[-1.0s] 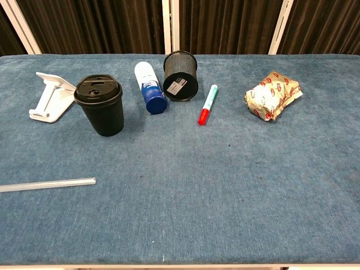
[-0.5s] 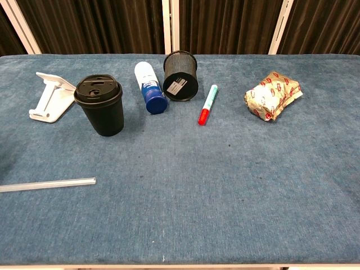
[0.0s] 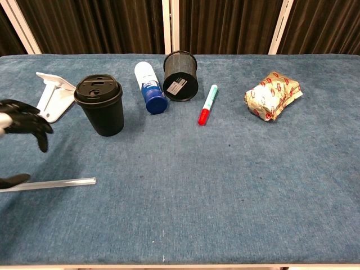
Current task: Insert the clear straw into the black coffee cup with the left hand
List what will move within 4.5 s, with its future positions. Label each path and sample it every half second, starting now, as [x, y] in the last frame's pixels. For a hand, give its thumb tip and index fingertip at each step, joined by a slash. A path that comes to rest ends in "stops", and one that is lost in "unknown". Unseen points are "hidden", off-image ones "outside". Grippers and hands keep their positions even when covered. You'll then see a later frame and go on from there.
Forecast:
clear straw: [46, 184] [46, 184] [45, 184] [33, 166] [16, 87] [45, 15] [90, 20] [84, 33] [85, 45] [87, 72]
left robot hand: [28, 177]/[44, 150] [46, 192]/[55, 173] [49, 190]/[53, 179] [38, 171]/[40, 162] [12, 109]/[11, 100] outside [87, 5]/[81, 3] [84, 21]/[77, 16] [86, 40]/[79, 33] [90, 55]/[86, 35]

